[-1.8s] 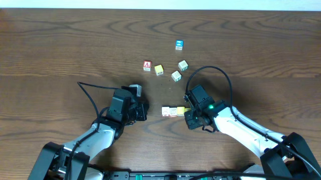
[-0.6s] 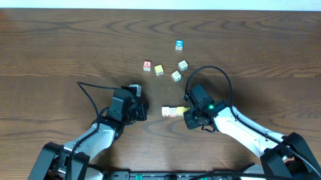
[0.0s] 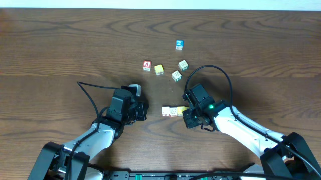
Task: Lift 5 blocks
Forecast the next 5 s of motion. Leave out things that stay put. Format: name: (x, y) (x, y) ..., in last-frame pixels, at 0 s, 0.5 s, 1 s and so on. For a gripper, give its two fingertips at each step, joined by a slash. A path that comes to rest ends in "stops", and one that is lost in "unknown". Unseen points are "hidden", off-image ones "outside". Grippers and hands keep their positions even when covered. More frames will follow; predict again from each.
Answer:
robot's left gripper: (148, 105)/(148, 105) (148, 105)/(148, 105) (148, 105)/(148, 105) (148, 105)/(148, 105) (148, 105)/(148, 105) (148, 105)/(148, 105) (148, 105)/(148, 105) (148, 105)/(148, 105) (148, 106)/(148, 106) (152, 109)/(153, 109) (154, 110)/(154, 110)
robot's right gripper: (189, 118)/(189, 118) (189, 120)/(189, 120) (196, 120)/(196, 120) (198, 118)/(198, 118) (197, 117)/(197, 117) (198, 119)/(198, 119) (209, 121)/(209, 121) (205, 109)/(205, 109) (198, 111)/(198, 111) stops

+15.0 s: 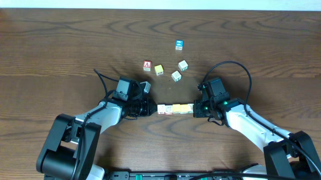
white block with red side: (161, 109) (161, 109) (161, 109) (161, 109) (160, 108) (160, 107) (161, 106) (161, 105) (161, 104) stops
white block with round picture: (169, 110) (169, 110) (169, 110) (168, 110) (168, 109) (168, 108) (168, 107) (168, 106) (168, 105) (169, 103) (169, 102)
yellow block: (176, 109) (176, 109) (176, 109) (176, 109) (176, 108) (176, 107) (176, 106) (176, 106) (177, 105) (177, 103) (177, 101)
yellow block: (184, 109) (184, 109) (184, 109) (183, 109) (183, 108) (184, 108) (184, 107) (184, 107) (184, 106) (185, 103) (185, 101)
white block with green side: (191, 109) (191, 109) (191, 109) (191, 108) (191, 107) (191, 107) (191, 107) (191, 107) (192, 107) (192, 103) (192, 100)
robot's left gripper: (158, 109)/(158, 109) (158, 109)/(158, 109) (157, 109)/(158, 109) (157, 109)/(158, 109) (157, 107)/(158, 107) (157, 107)/(158, 106) (158, 102)/(158, 102) stops
robot's right gripper: (194, 108)/(194, 108) (194, 108)/(194, 108) (194, 108)/(194, 108) (194, 107)/(194, 107) (194, 107)/(194, 107) (194, 107)/(194, 107) (195, 108)/(195, 108) (195, 108)/(195, 108) (195, 107)/(195, 107) (196, 102)/(196, 102) (196, 101)/(196, 101)

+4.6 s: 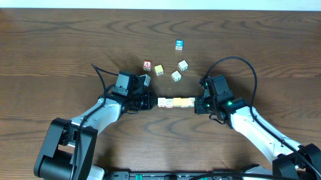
white block with red side: (161, 102) (161, 102) (162, 102) (162, 100) (162, 99) (162, 98) (162, 98) (162, 97) (162, 96) stops
white block with round picture: (169, 103) (169, 102) (169, 102) (170, 101) (170, 99) (170, 99) (170, 99) (170, 97) stops
yellow block: (177, 102) (177, 101) (177, 101) (178, 100) (178, 98) (178, 98) (178, 97) (178, 96) stops
yellow block: (185, 102) (185, 101) (185, 101) (186, 100) (186, 99) (186, 98) (186, 97) (186, 95) stops
white block with green side: (192, 102) (192, 100) (192, 100) (193, 100) (193, 98) (193, 97) (193, 96) (193, 94) stops
robot's left gripper: (158, 102)/(159, 101) (158, 102)/(159, 102) (158, 102)/(159, 102) (159, 98)/(159, 98) (159, 98)/(159, 98) (159, 97)/(159, 97) (159, 97)/(159, 97) (159, 97)/(159, 96) (159, 96)/(160, 95) stops
robot's right gripper: (196, 102)/(196, 102) (196, 99)/(196, 99) (196, 101)/(196, 101) (197, 101)/(197, 101) (197, 98)/(197, 98) (197, 97)/(197, 97) (197, 96)/(197, 96) stops

